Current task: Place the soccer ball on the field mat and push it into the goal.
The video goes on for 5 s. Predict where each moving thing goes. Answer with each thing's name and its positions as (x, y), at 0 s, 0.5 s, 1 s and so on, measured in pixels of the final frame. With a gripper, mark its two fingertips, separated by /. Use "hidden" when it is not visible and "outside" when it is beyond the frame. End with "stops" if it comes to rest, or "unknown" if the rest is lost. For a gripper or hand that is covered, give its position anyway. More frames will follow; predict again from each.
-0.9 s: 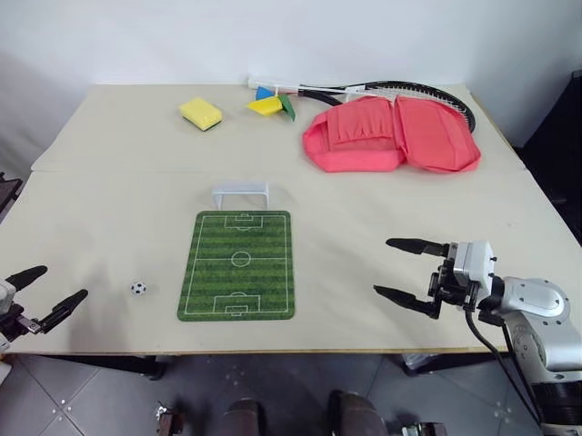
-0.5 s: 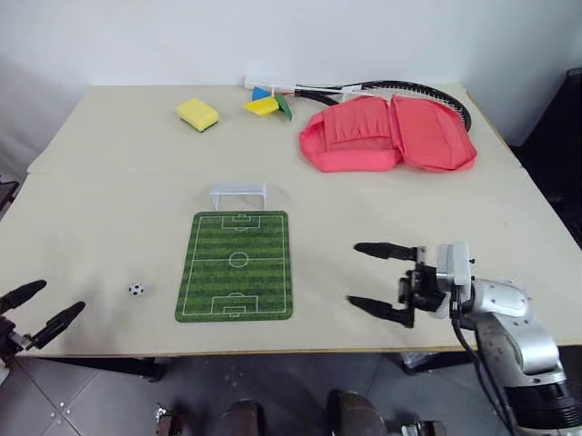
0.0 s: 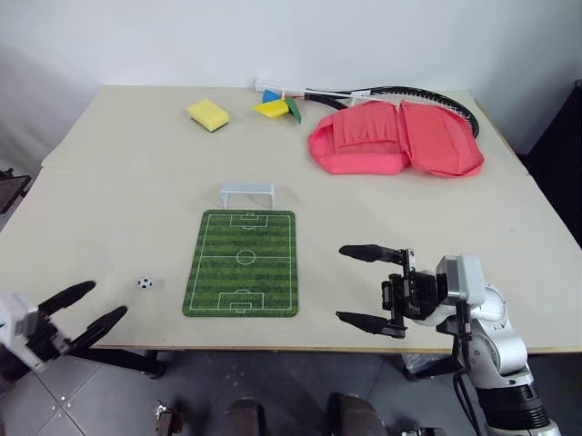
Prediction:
small soccer ball: (145, 283) (140, 287) (165, 267) (245, 305) (241, 298) (240, 297) (240, 296) (241, 296) (242, 293) (239, 252) (235, 201)
left gripper: (96, 283)/(126, 308) (145, 276)/(159, 288) (172, 259)/(180, 270) (256, 297)/(256, 314) (251, 290)/(253, 306) (245, 274)/(250, 302) (202, 306)/(206, 326) (200, 327)/(202, 334) (239, 302)/(242, 308) (190, 284)/(194, 288) (117, 267)/(124, 271)
right gripper: (338, 250)/(336, 313) (338, 250)/(334, 310) (351, 247)/(342, 305) (366, 265)/(362, 320) (369, 282)/(369, 336) (368, 278)/(367, 332) (368, 267)/(365, 321) (368, 266)/(365, 321) (368, 278)/(364, 332) (367, 252)/(355, 299) (365, 215)/(343, 255)

